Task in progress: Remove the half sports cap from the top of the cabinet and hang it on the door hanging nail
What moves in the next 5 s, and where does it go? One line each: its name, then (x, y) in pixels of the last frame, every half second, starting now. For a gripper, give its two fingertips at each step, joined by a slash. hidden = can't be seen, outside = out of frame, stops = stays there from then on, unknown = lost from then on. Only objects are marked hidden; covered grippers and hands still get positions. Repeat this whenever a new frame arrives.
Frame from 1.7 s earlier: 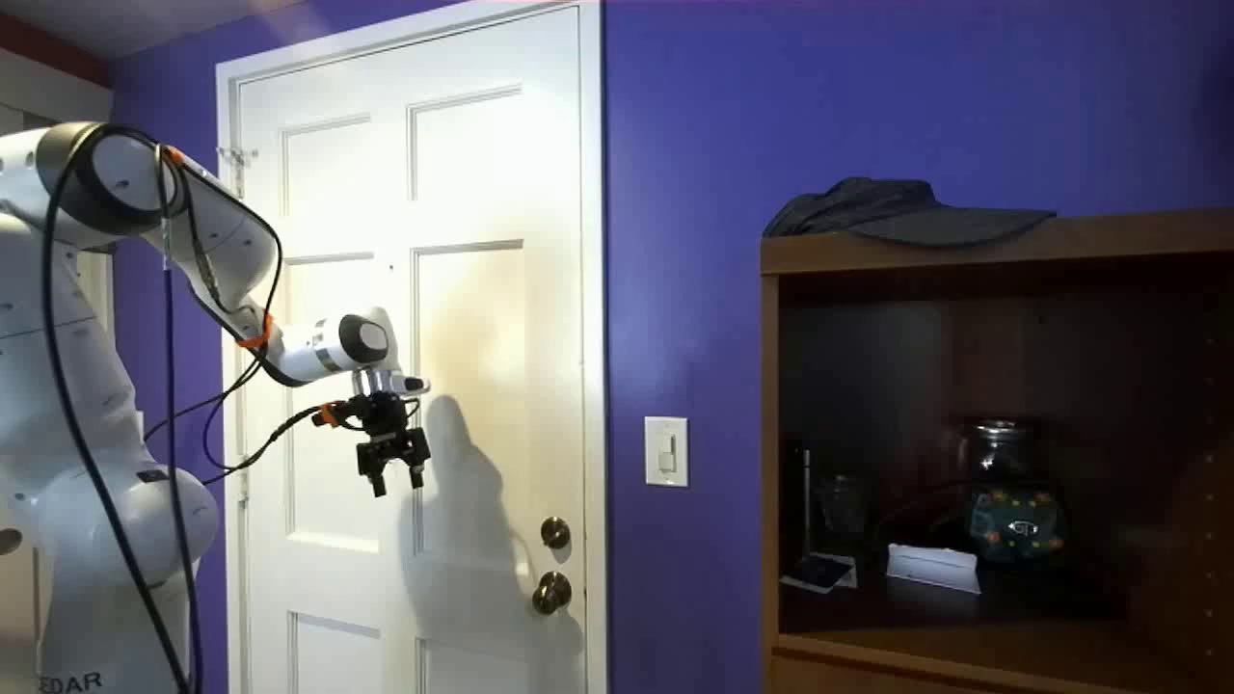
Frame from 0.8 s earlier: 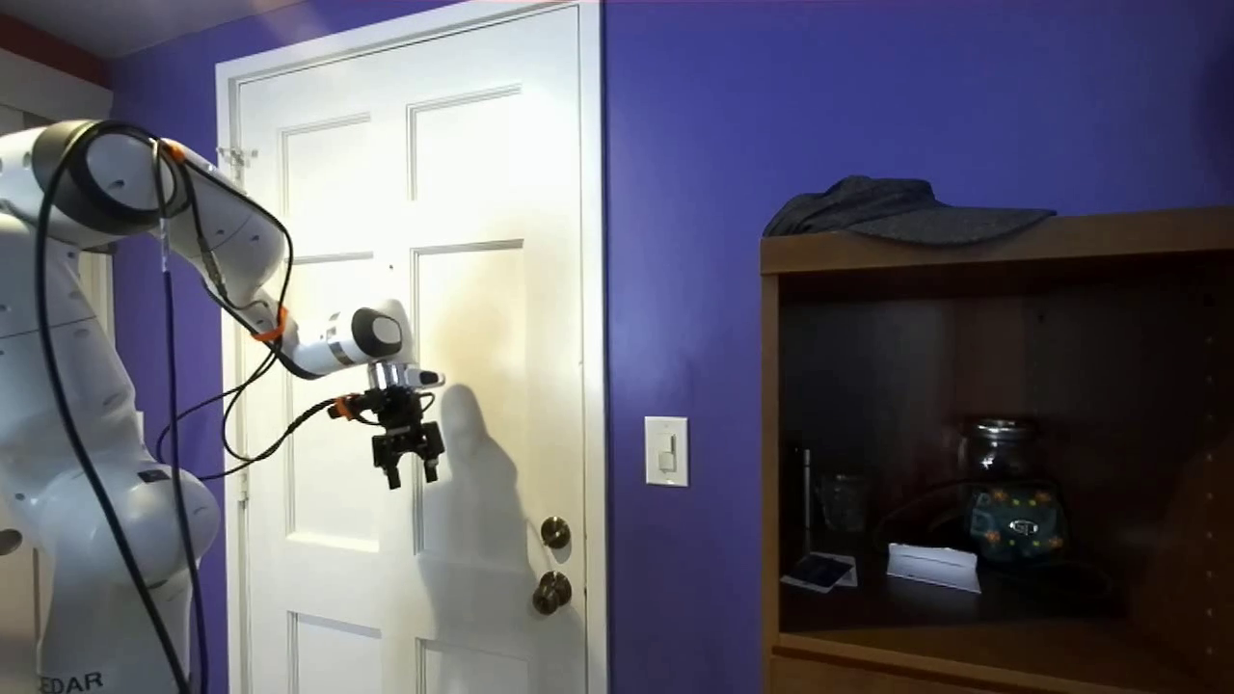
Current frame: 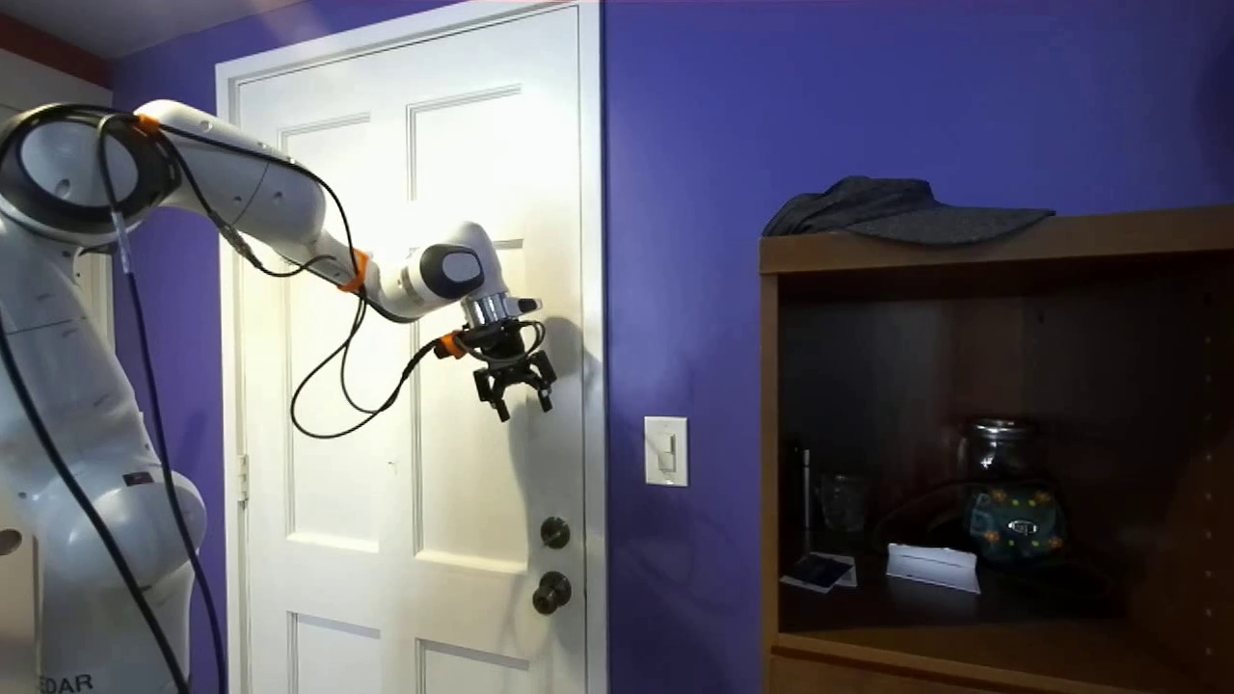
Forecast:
gripper: (547, 410)/(508, 420) (553, 408)/(514, 417) (590, 366)/(551, 380) (654, 282)/(613, 307) (658, 281)/(617, 302) (697, 239)/(659, 265) (746, 207)/(704, 243) (765, 206)/(721, 246) (766, 207)/(721, 246) (772, 209)/(725, 249) (803, 188)/(753, 233)

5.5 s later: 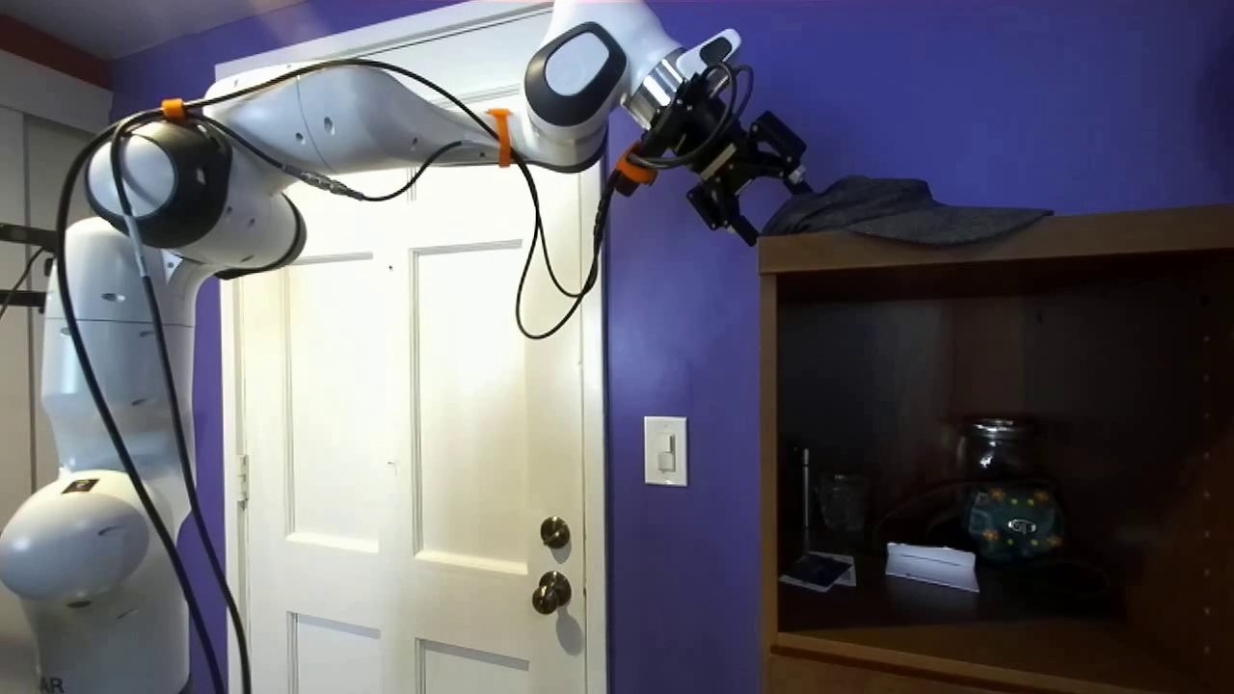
dark grey visor cap: (900, 214) (904, 214) (906, 214) (906, 214) (879, 215) (789, 226) (715, 259) (656, 288) (656, 300) (641, 313) (598, 328)
gripper: (809, 200)/(760, 239) (807, 231)/(768, 256) (794, 243)/(782, 250) (785, 244)/(784, 245) (773, 216)/(772, 216) (704, 207)/(704, 208) (669, 214)/(668, 215) (669, 214)/(669, 215) (669, 214)/(669, 215) (668, 216)/(668, 216) (631, 237)/(631, 238)

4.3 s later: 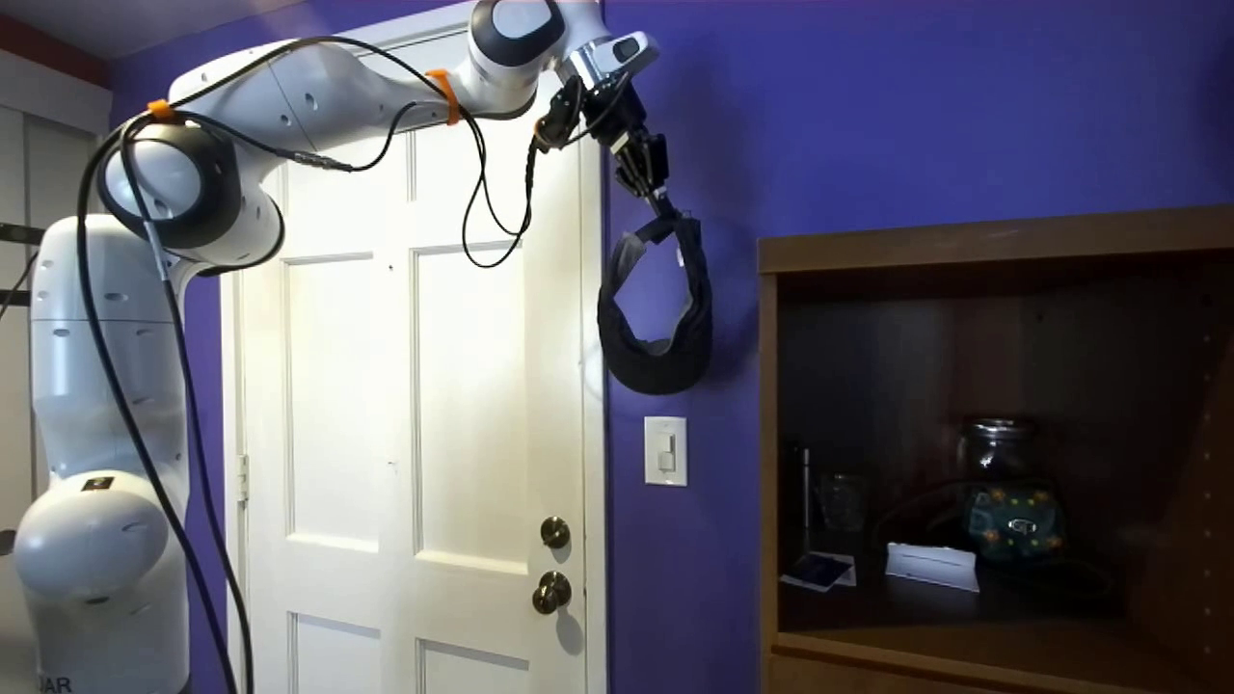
dark grey visor cap: (656, 308) (612, 323) (569, 337) (533, 355) (517, 377) (516, 381) (494, 388) (466, 396) (448, 403) (446, 407) (426, 414)
gripper: (669, 214)/(669, 215) (649, 227)/(649, 227) (587, 253)/(586, 253) (544, 281)/(543, 281) (529, 303)/(529, 302) (530, 303)/(530, 303) (500, 316)/(500, 316) (462, 324)/(462, 324) (455, 336)/(455, 336) (452, 342)/(452, 342) (441, 346)/(441, 346)

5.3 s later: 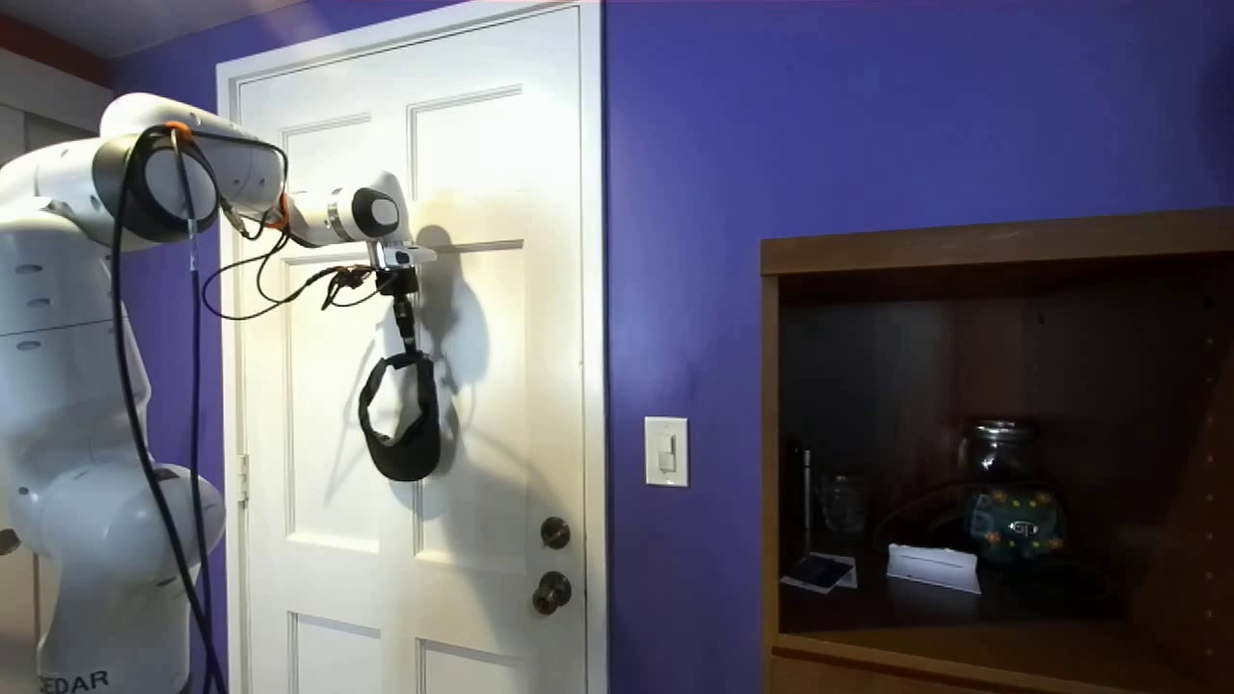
dark grey visor cap: (401, 420) (390, 433) (379, 444) (378, 451) (381, 457) (383, 462) (374, 473) (375, 482) (383, 486) stops
gripper: (414, 353)/(414, 353) (394, 364)/(394, 364) (389, 377)/(389, 377) (391, 390)/(391, 390) (392, 393)/(391, 393) (389, 397)/(389, 397) (377, 409)/(376, 409) (387, 416)/(387, 416) (389, 422)/(389, 422) (390, 423)/(389, 424) (389, 433)/(388, 433)

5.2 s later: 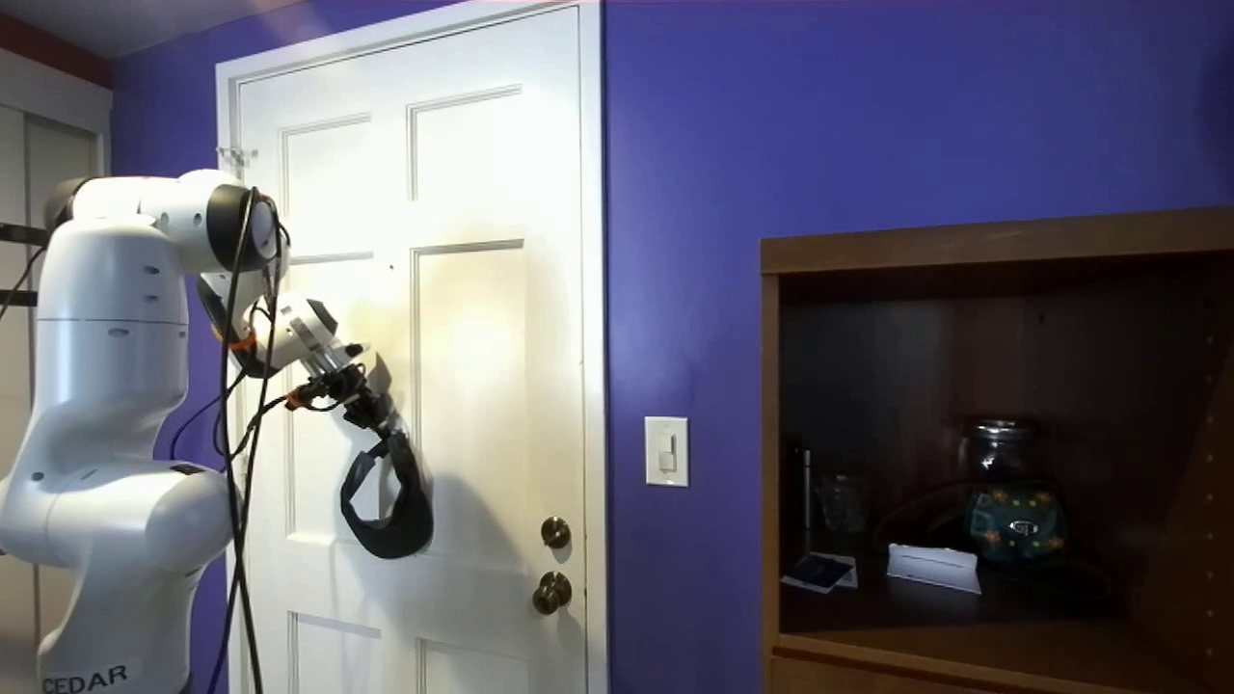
gripper: (388, 436)/(388, 436) (388, 440)/(388, 440) (388, 441)/(387, 441) (388, 442)/(387, 442) (387, 445)/(386, 445) (386, 449)/(386, 449) (386, 457)/(384, 458) (392, 455)/(380, 461) (395, 453)/(374, 461) (395, 456)/(372, 460) (398, 464)/(371, 466)

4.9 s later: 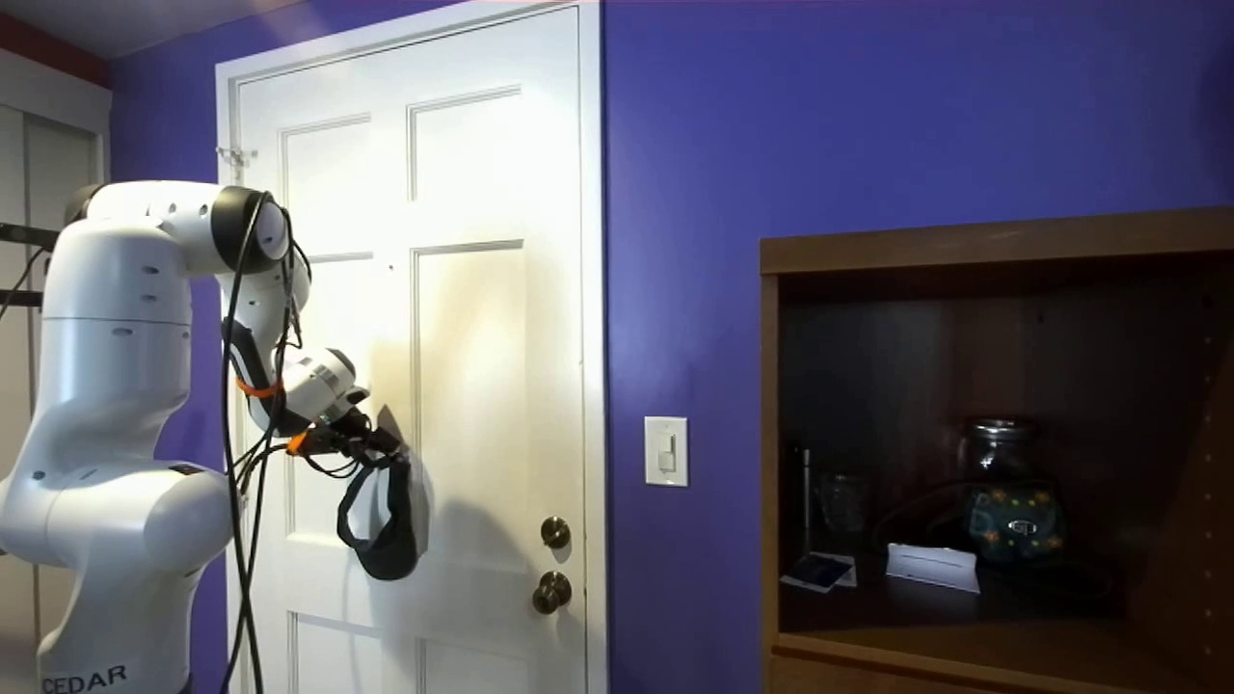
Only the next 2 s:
gripper: (396, 463)/(370, 465) (398, 474)/(369, 472) (391, 479)/(362, 477) (379, 486)/(350, 482) (352, 492)/(324, 489)

